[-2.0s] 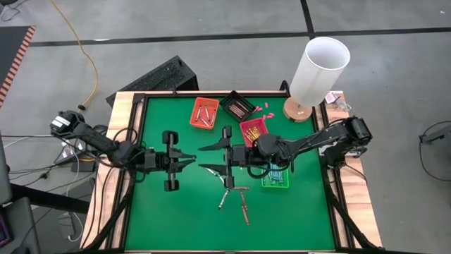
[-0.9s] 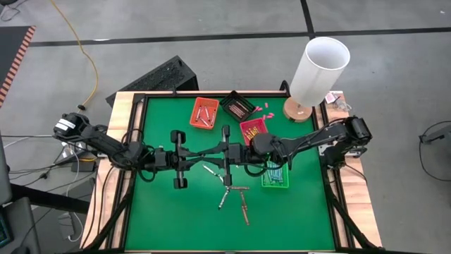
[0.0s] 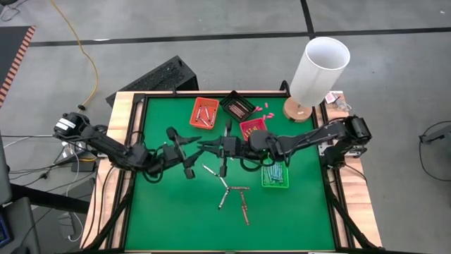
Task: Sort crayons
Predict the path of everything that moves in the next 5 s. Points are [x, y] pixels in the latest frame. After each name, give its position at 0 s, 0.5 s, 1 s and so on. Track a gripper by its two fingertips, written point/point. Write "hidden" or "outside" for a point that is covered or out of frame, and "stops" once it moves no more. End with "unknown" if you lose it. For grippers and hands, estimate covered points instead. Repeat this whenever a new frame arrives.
white-wrapped crayon: [200, 145] [205, 114] [205, 101] [206, 107] [208, 115] [205, 117] [204, 116] stops
robot's left gripper: [201, 136]/[206, 145] [193, 129]/[201, 137] [194, 130]/[202, 139] [194, 130]/[202, 139] [194, 130]/[202, 139] [195, 130]/[202, 139] [195, 131]/[202, 139] [189, 129]/[195, 139] [184, 133]/[188, 143] [193, 147]/[194, 157] [194, 152]/[195, 162]
robot's right gripper: [199, 146]/[199, 146] [204, 114]/[204, 114] [204, 98]/[204, 98] [206, 98]/[206, 98] [212, 99]/[212, 99] [205, 107]/[205, 107] [203, 108]/[206, 106] [205, 98]/[208, 95] [234, 96]/[237, 92] [270, 136]/[270, 129] [267, 172]/[267, 165]

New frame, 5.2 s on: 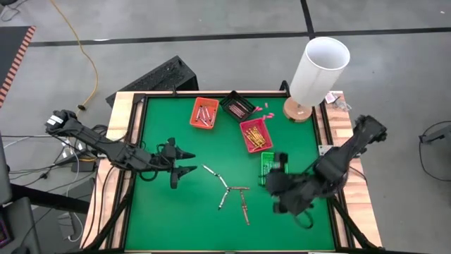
white-wrapped crayon: [223, 182] [223, 182] [223, 182] hidden hidden hidden hidden hidden hidden [204, 168] [199, 172]
red crayon: [240, 188] [240, 188] [240, 188] hidden [240, 188] [240, 187] [241, 181] hidden hidden hidden [243, 165]
robot's left gripper: [196, 156]/[197, 166] [202, 167]/[204, 176] [201, 169]/[202, 179] [193, 157]/[194, 167] [193, 158]/[195, 168] [192, 158]/[194, 168] [192, 158]/[194, 168] [192, 156]/[195, 166] [193, 161]/[193, 173] [189, 158]/[189, 171] [196, 160]/[194, 172]
robot's right gripper: [260, 184]/[260, 178] [247, 197]/[248, 191] [242, 186]/[242, 181] [225, 175]/[227, 170] [224, 180]/[226, 176] [221, 182]/[223, 178] [221, 183]/[223, 180] [219, 178]/[219, 178] [211, 167]/[211, 167] [208, 173]/[208, 173] [200, 172]/[200, 172]

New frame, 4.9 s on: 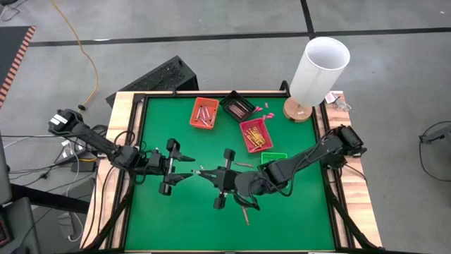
white-wrapped crayon: [199, 173] [198, 168] [196, 166] [196, 163] [198, 159] [199, 159] [201, 143] [203, 123] [206, 112] hidden hidden
robot's left gripper: [194, 161]/[192, 173] [195, 158]/[193, 171] [198, 160]/[197, 170] [198, 160]/[198, 161] [198, 156]/[198, 157] [199, 158]/[199, 159] [198, 146]/[200, 154] [192, 133]/[198, 141] stops
robot's right gripper: [201, 174]/[201, 174] [200, 169]/[200, 169] [198, 168]/[198, 168] [199, 168]/[199, 166] [199, 163]/[200, 159] [201, 160]/[201, 159] [201, 146]/[201, 146] [202, 118]/[202, 118] [210, 111]/[210, 111] [205, 110]/[205, 110] [202, 108]/[202, 108]

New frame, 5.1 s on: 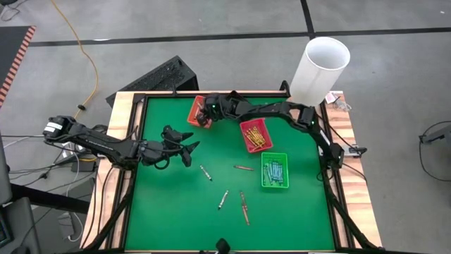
white-wrapped crayon: [206, 173] [206, 173] [206, 173] [206, 173] [206, 173] [207, 171] [211, 169] [221, 162] [228, 157] [225, 162] [223, 163]
robot's left gripper: [194, 134]/[199, 141] [194, 134]/[200, 142] [199, 152]/[201, 162] [208, 164]/[206, 175] [207, 165]/[205, 174] [202, 165]/[199, 172] [201, 166]/[201, 167] [214, 162]/[214, 163] [223, 159]/[223, 159] [221, 165]/[221, 165] [221, 165]/[221, 165]
robot's right gripper: [202, 109]/[202, 109] [203, 109]/[205, 108] [216, 100]/[217, 97] [251, 93]/[252, 90] [248, 107]/[249, 104] [238, 116]/[239, 113] [237, 120]/[238, 117] [252, 118]/[253, 115] [264, 138]/[266, 134] [247, 157]/[248, 153] [229, 164]/[231, 151]

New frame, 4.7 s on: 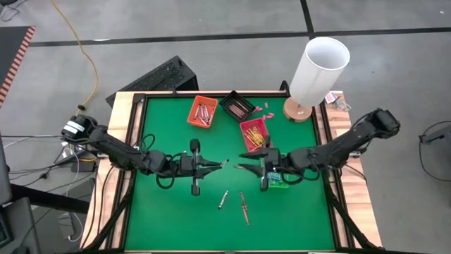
white-wrapped crayon: [223, 164] [223, 163] [223, 164] [223, 163] [223, 162] [234, 176] [242, 184] stops
robot's left gripper: [221, 165]/[221, 165] [221, 165]/[221, 165] [221, 164]/[221, 165] [221, 163]/[221, 164] [221, 162]/[221, 162] [221, 162]/[221, 163] [220, 167]/[220, 167] [215, 176]/[214, 183] [229, 175]/[229, 184] [238, 178]/[237, 186] [233, 182]/[233, 185]
robot's right gripper: [240, 165]/[241, 157] [224, 163]/[226, 150] [224, 168]/[226, 154] [225, 169]/[226, 155] [222, 165]/[223, 152] [222, 157]/[222, 155] [240, 157]/[240, 157] [248, 165]/[248, 164] stops

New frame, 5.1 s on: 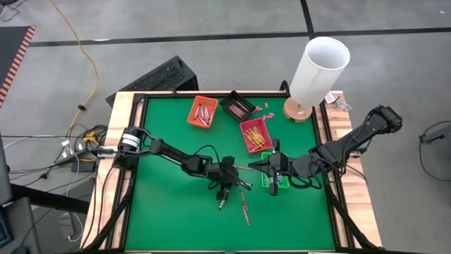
white-wrapped crayon: [242, 183] [242, 180] [236, 169] [222, 164] [215, 166] [216, 166] [216, 165] [216, 166] [217, 163] [215, 146] [212, 121]
robot's left gripper: [233, 183]/[233, 184] [236, 179]/[236, 179] [235, 169]/[235, 170] [217, 165]/[217, 165] [214, 167]/[214, 168] [214, 166]/[214, 166] [214, 165]/[214, 166] [214, 166]/[214, 166] [215, 163]/[215, 166] [206, 141]/[211, 149] [207, 149]/[211, 155]
robot's right gripper: [249, 166]/[249, 166] [250, 165]/[250, 165] [265, 155]/[266, 155] [253, 162]/[253, 161] [226, 170]/[228, 159] [223, 171]/[224, 157] [215, 172]/[215, 159] [213, 167]/[213, 164] [213, 165]/[213, 164] [213, 140]/[213, 140] [213, 112]/[213, 112]

